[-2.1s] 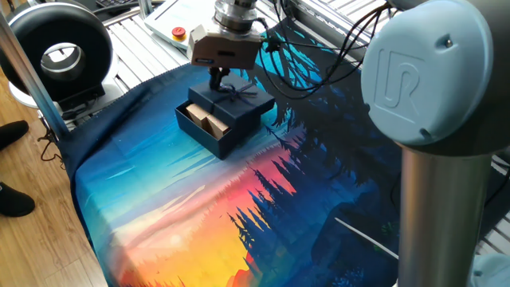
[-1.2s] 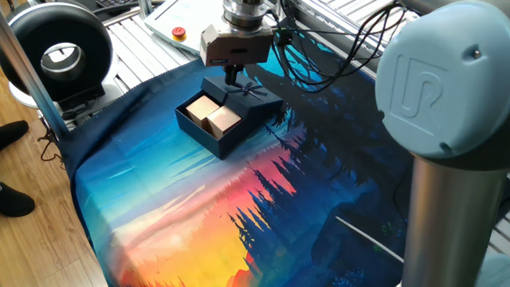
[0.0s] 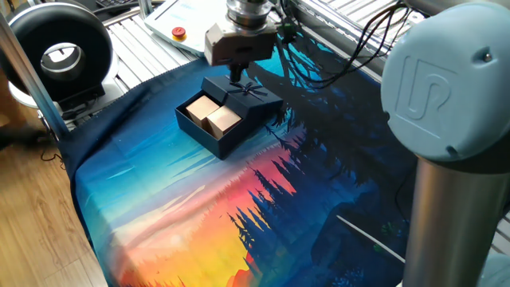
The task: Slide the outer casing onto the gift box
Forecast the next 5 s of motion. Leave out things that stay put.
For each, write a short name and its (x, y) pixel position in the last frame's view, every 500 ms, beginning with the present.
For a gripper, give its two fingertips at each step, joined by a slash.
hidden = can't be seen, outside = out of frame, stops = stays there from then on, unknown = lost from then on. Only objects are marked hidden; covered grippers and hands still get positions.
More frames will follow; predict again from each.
navy lid with ribbon bow: (241, 98) (241, 98) (241, 98) (241, 98) (241, 98) (240, 98) (238, 97) (236, 96) (234, 95) stops
gripper: (234, 80)/(237, 80) (249, 72)/(252, 71) (261, 70)/(264, 69) (264, 74)/(266, 73) (265, 81)/(267, 80) (264, 86)/(265, 85) (258, 90)/(260, 89) (254, 92)/(256, 92) (251, 94)/(252, 93) (247, 96)/(249, 95) (245, 96)/(247, 95)

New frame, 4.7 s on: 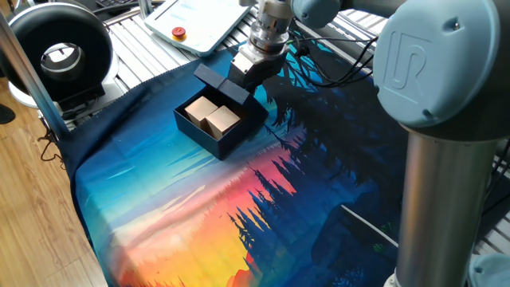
navy lid with ribbon bow: (231, 93) (230, 93) (228, 93) (227, 97) (225, 101) (222, 101) (221, 102) (219, 103) (217, 104) stops
navy gift box base: (216, 122) (214, 123) (213, 123) (212, 125) (210, 126) (210, 128) stops
small tan block: (201, 113) (200, 114) (199, 115) (197, 117) (195, 118) (194, 120) stops
small tan block: (222, 124) (221, 125) (220, 126) (218, 127) (217, 128) stops
gripper: (246, 97)/(248, 96) (244, 95)/(245, 94) (236, 95)/(238, 94) (232, 93)/(235, 92) (227, 92)/(229, 91) (222, 91)/(224, 91) (216, 91)/(218, 91) (209, 94)/(212, 94) (205, 97)/(207, 97) stops

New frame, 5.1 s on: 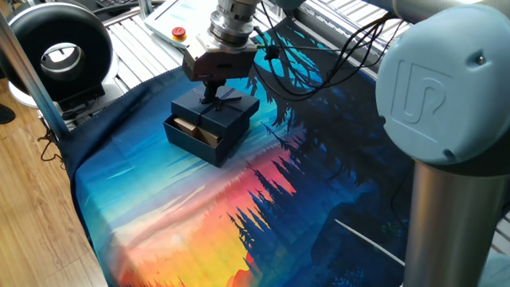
navy lid with ribbon bow: (215, 105) (215, 105) (215, 105) (215, 105) (215, 105) (215, 105) (215, 105) (215, 106) (213, 107) (211, 110) (208, 113)
gripper: (207, 99)/(209, 98) (212, 97)/(215, 97) (221, 93)/(223, 93) (234, 83)/(237, 82) (245, 74)/(247, 73) (246, 75)/(248, 74) (242, 84)/(244, 83) (237, 91)/(240, 91) (234, 95)/(236, 94) (232, 96)/(234, 95) (228, 96)/(231, 96)

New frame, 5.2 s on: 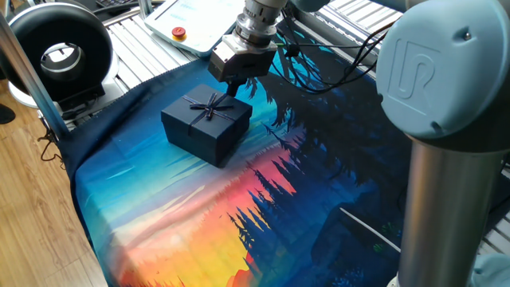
gripper: (227, 97)/(230, 96) (228, 98)/(230, 98) (229, 99)/(231, 99) (233, 95)/(235, 95) (234, 90)/(237, 89) (224, 94)/(227, 94) (212, 103)/(214, 102) (227, 95)/(230, 94) (240, 86)/(242, 85) (234, 87)/(237, 86) (234, 86)/(237, 85)

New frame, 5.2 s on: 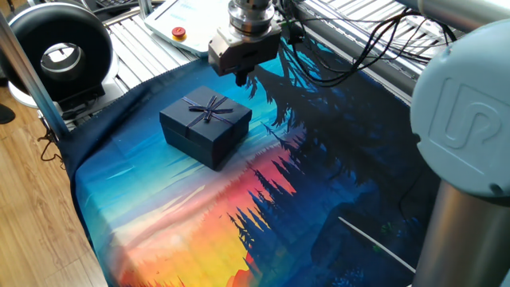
gripper: (239, 84)/(241, 83) (233, 86)/(236, 85) (209, 93)/(212, 92) (189, 100)/(193, 100) (181, 106)/(185, 106) (178, 113)/(181, 112) (175, 117)/(178, 116) (173, 120)/(176, 119) (175, 120)/(178, 120) (179, 116)/(182, 116) (196, 111)/(199, 111)

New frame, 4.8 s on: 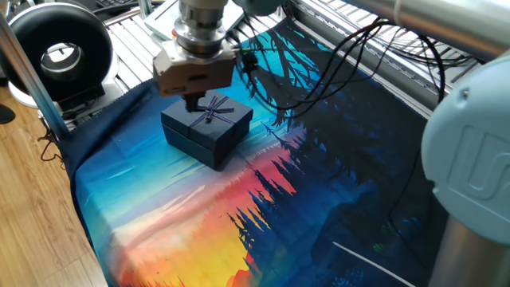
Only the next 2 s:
gripper: (189, 111)/(193, 110) (200, 118)/(203, 117) (199, 124)/(202, 123) (214, 107)/(217, 106) (227, 91)/(230, 90)

